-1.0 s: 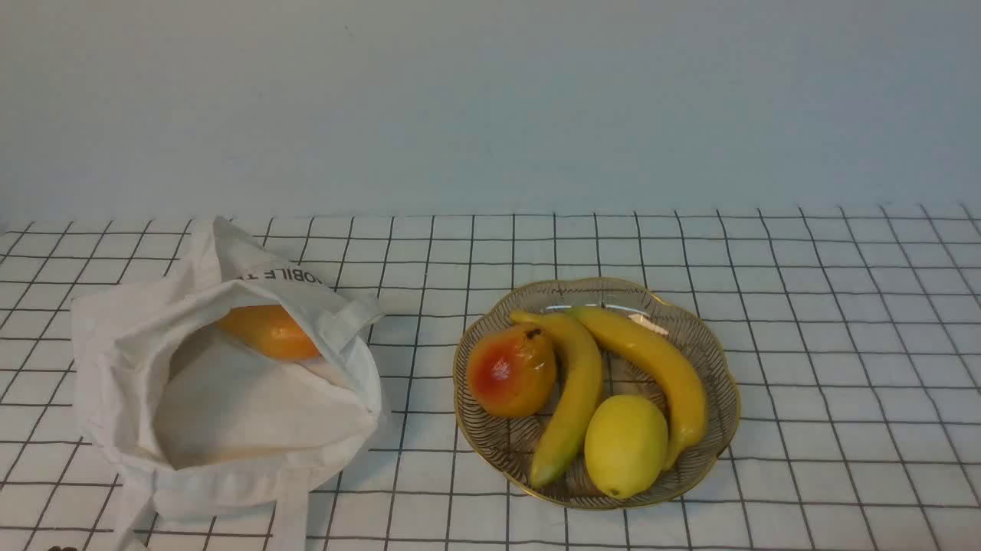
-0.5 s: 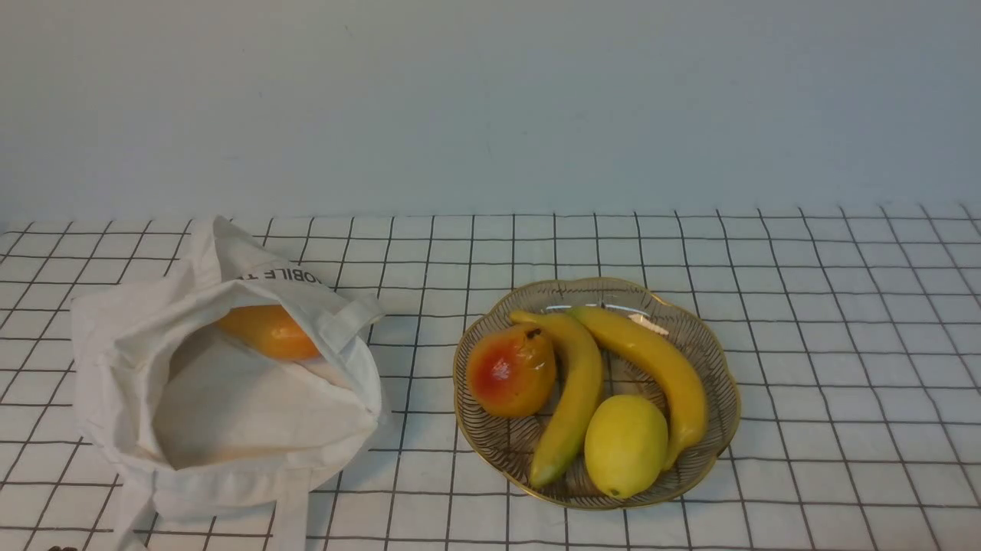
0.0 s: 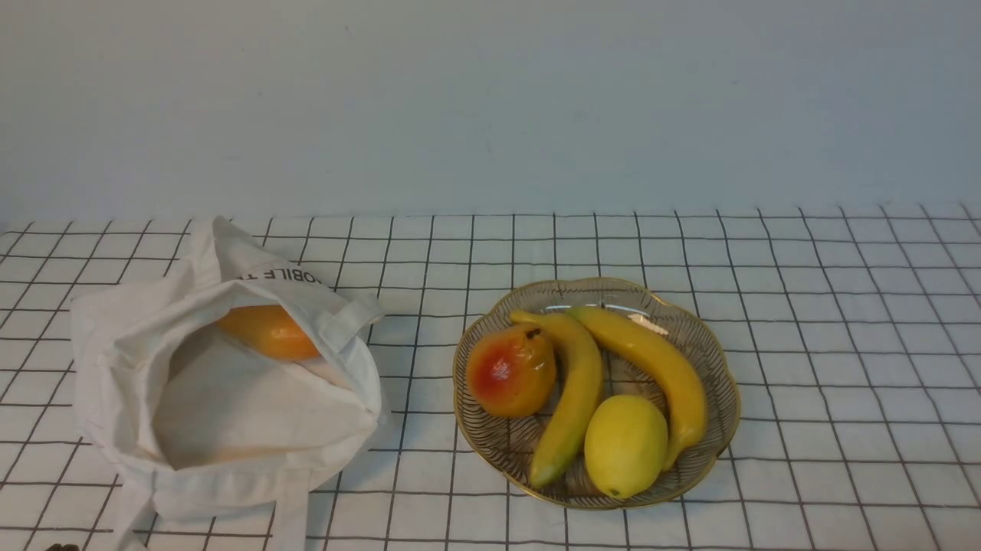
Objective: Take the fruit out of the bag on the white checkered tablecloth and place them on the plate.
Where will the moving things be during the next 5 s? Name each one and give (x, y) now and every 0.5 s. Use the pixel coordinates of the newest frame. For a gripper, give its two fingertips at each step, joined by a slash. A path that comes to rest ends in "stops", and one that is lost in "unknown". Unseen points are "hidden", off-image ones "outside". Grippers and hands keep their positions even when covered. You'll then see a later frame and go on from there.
orange mango: (273, 328) (273, 328) (273, 328) (273, 331) (275, 328) (283, 317) (286, 303) (288, 289) (287, 289) (299, 305) (280, 318)
white cloth tote bag: (228, 380) (228, 380) (228, 380) (228, 381) (229, 379) (235, 368) (241, 357) stops
robot's left gripper: outside outside (79, 406)/(79, 406) (232, 381)/(232, 381) (279, 333)/(289, 344) (286, 303)/(320, 356) (295, 273)/(320, 333) (293, 262)/(318, 321) (283, 267)/(304, 315) (296, 277)/(326, 320) (256, 287)/(306, 303)

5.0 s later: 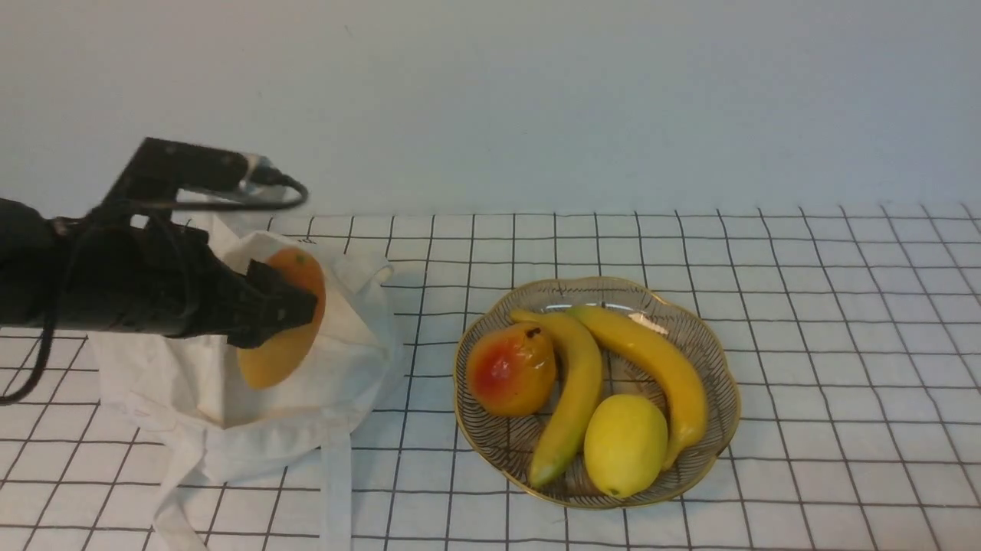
orange mango: (280, 318) (403, 335) (562, 311) (627, 324) (626, 355) stops
yellow lemon: (625, 445) (625, 445) (625, 445) (624, 450) (612, 455) stops
robot's left gripper: (256, 287)/(306, 303) (381, 295)/(427, 298) (604, 275)/(660, 280) (588, 286)/(650, 287) (532, 215)/(571, 220) (239, 78)/(239, 78) outside outside outside outside outside

